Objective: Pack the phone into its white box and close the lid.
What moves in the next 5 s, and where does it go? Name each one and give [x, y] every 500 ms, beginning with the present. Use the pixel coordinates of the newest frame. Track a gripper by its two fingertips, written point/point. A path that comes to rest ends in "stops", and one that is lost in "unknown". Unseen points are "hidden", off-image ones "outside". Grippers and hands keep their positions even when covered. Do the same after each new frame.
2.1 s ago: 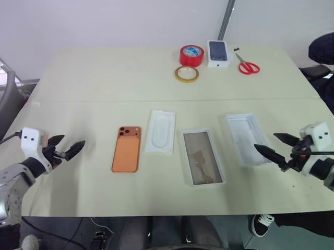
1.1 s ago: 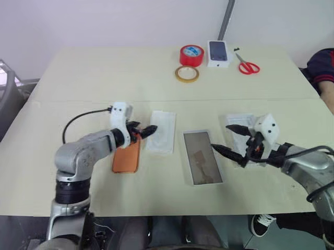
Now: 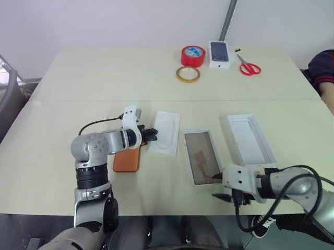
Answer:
white insert tray: [165, 133] [148, 118] [150, 119] [161, 128] [169, 134] [169, 135] [169, 136] [171, 146] stops
white box base with brown interior: [204, 157] [196, 148] [181, 146] [176, 144] [172, 142] [172, 142] [172, 142] [172, 146] stops
left gripper: [158, 131]/[157, 139] [139, 117]/[138, 123] [143, 118]/[141, 123] [155, 125]/[152, 129] [160, 130]/[155, 132] [135, 129]/[122, 120] [131, 150]/[121, 135] [128, 149]/[117, 136] [123, 147]/[112, 136] [126, 151]/[115, 139] [127, 151]/[117, 141]
right gripper: [211, 195]/[212, 178] [198, 177]/[199, 173] [189, 168]/[191, 161] [191, 159]/[193, 148] [188, 149]/[190, 136] [167, 134]/[168, 133] [168, 152]/[169, 150] [167, 153]/[168, 152] [162, 135]/[162, 133] [167, 131]/[168, 129] [166, 134]/[167, 132]

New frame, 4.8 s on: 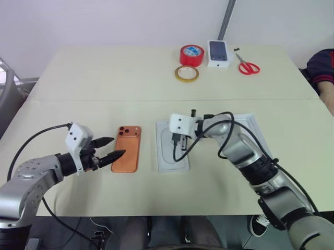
orange phone: [127, 149] [129, 149] [131, 149] [132, 148] [132, 147] [137, 146] [152, 145] [168, 144] [173, 143] stops
left gripper: [126, 151]/[115, 139] [129, 152]/[119, 146] [132, 153]/[124, 153] [135, 150]/[128, 154] [139, 143]/[132, 148] [143, 140]/[136, 145] [153, 140]/[147, 145] [163, 140]/[158, 145] [162, 137]/[157, 141] [151, 133]/[146, 135] [140, 129]/[135, 128]
right gripper: [171, 131]/[172, 130] [159, 138]/[159, 136] [146, 145]/[146, 143] [141, 147]/[142, 145] [141, 146]/[142, 144] [149, 143]/[150, 141] [169, 137]/[170, 136] [188, 132]/[189, 130] [197, 131]/[199, 129] [196, 134]/[198, 132] [195, 136]/[197, 135]

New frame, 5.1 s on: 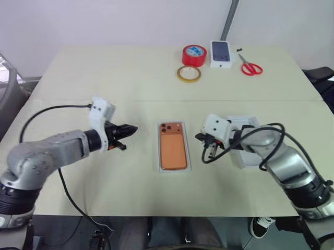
orange phone: [173, 146] [180, 146] [198, 148] [217, 154] [214, 153] stops
white box base with brown interior: [174, 146] [181, 146] [198, 149] [217, 155] [214, 154] stops
white box lid with orange phone picture: [249, 141] [255, 143] [259, 145] [259, 145] [250, 139] [225, 128] [196, 128] [198, 135] [200, 143] [203, 148] [207, 148]
left gripper: [138, 128]/[133, 127] [158, 142]/[156, 140] [183, 152]/[182, 150] [197, 155]/[195, 153] [175, 139]/[173, 137] [165, 134]/[163, 132] [157, 130]/[154, 129] [165, 130]/[163, 129] [173, 131]/[171, 129] [174, 134]/[173, 132] [188, 151]/[187, 149]
right gripper: [195, 137]/[197, 135] [197, 143]/[198, 141] [212, 149]/[213, 147] [232, 155]/[236, 151] [233, 144]/[245, 136] [213, 131]/[221, 127] [189, 129]/[192, 130] [201, 132]/[205, 130] [212, 135]/[218, 130] [218, 142]/[221, 138] [218, 146]/[220, 143]

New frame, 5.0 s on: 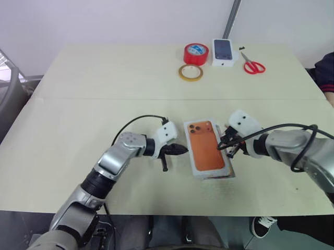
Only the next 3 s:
white box lid with orange phone picture: [207, 148] [211, 149] [213, 150] [215, 151] [217, 152] [215, 152] [214, 152]
left gripper: [188, 151]/[187, 149] [193, 152]/[191, 150] [195, 153]/[194, 152] [198, 143]/[196, 142] [198, 129]/[196, 127] [173, 117]/[170, 115] [145, 112]/[142, 110]
right gripper: [218, 146]/[220, 143] [222, 148]/[225, 145] [226, 151]/[228, 147] [228, 151]/[230, 147] [228, 155]/[230, 153] [225, 148]/[226, 146] [225, 140]/[226, 138]

